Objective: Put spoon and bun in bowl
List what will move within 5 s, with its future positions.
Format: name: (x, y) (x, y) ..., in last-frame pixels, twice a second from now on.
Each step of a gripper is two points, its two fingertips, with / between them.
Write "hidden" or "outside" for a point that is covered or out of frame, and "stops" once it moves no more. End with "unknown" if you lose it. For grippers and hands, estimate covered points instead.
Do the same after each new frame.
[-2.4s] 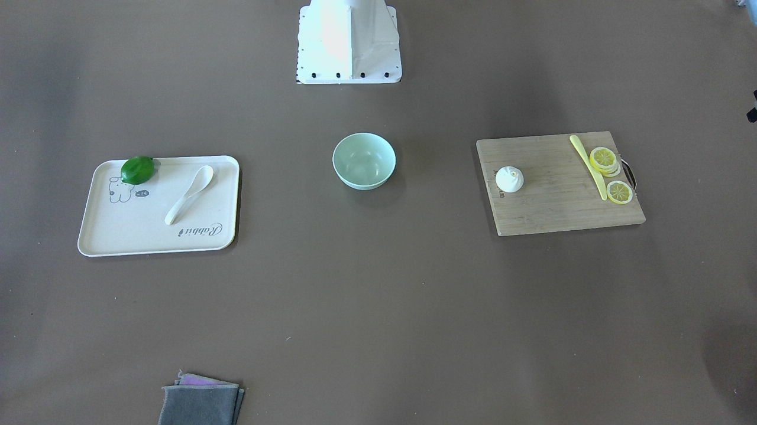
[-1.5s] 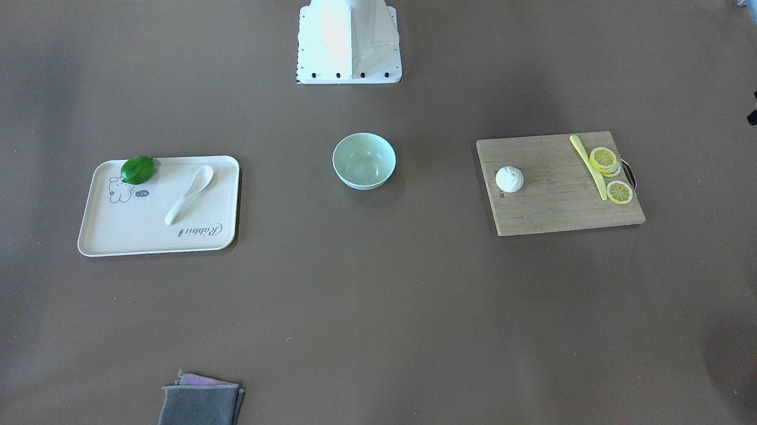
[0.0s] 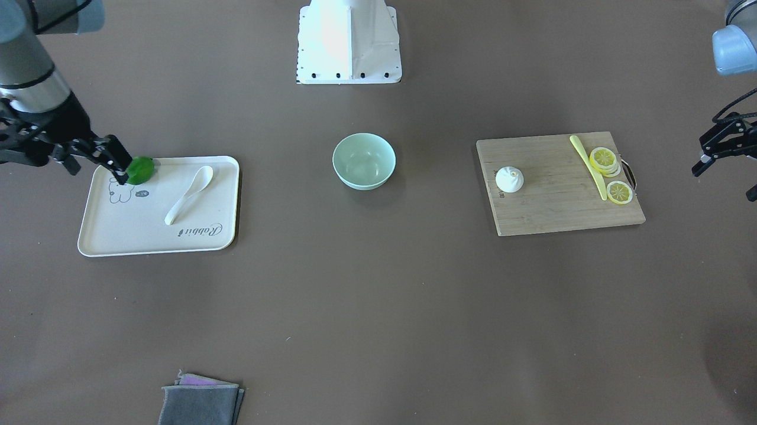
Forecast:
white ceramic spoon: (190, 194) (190, 194) (190, 194) (190, 193) (189, 193) (189, 192) (220, 189) (276, 182) (332, 176) (347, 169) (352, 167)
robot's right gripper: (123, 181)/(79, 173) (174, 192)/(140, 183) (183, 205)/(162, 198) (185, 209)/(169, 203) (187, 209)/(174, 205) (186, 208)/(179, 206) (211, 212)/(205, 210) (268, 201)/(262, 198) (330, 190)/(324, 187) (347, 179)/(341, 176) (344, 177)/(338, 174)

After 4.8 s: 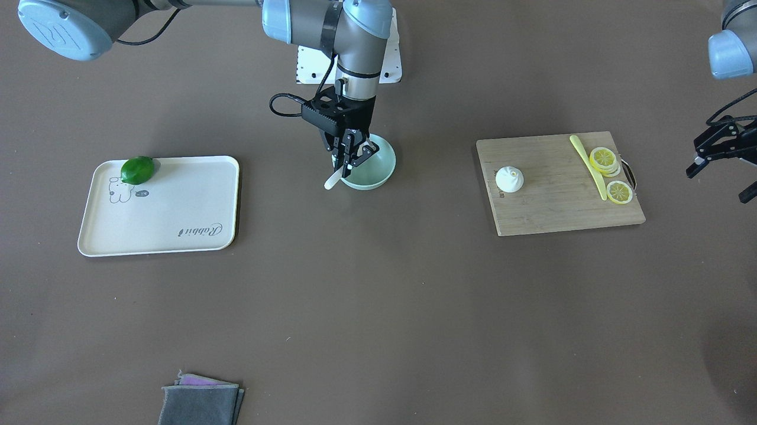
white round bun: (509, 179) (509, 179) (509, 179) (509, 179) (509, 179) (509, 179) (509, 179) (509, 179) (503, 179) (463, 175) (422, 171)
robot's left gripper: (745, 202)/(695, 178) (744, 203)/(694, 179) (742, 202)/(692, 180) (681, 195)/(637, 178) (591, 193)/(549, 180) (531, 186)/(492, 174) (530, 184)/(491, 173) (533, 187)/(495, 175) (524, 188)/(496, 179) (486, 189)/(478, 186) (421, 176)/(413, 173)
robot's right gripper: (345, 177)/(340, 173) (345, 180)/(334, 173) (345, 182)/(308, 166) (237, 204)/(186, 193) (109, 209)/(51, 211) (5, 192)/outside outside stops

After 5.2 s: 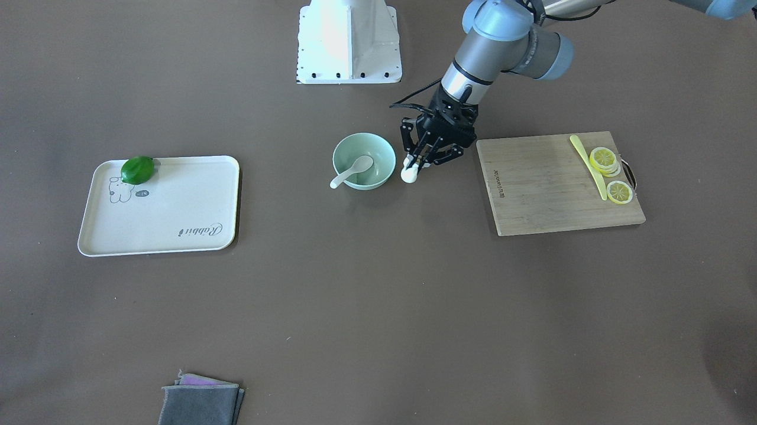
white round bun: (409, 170) (381, 163) (356, 156) (363, 155) (370, 154) stops
robot's left gripper: (397, 165)/(392, 162) (365, 144)/(352, 138) (379, 155)/(350, 140) (394, 167)/(359, 151) (462, 192)/(419, 177) (614, 207)/(561, 192) outside/(718, 176) outside outside outside outside

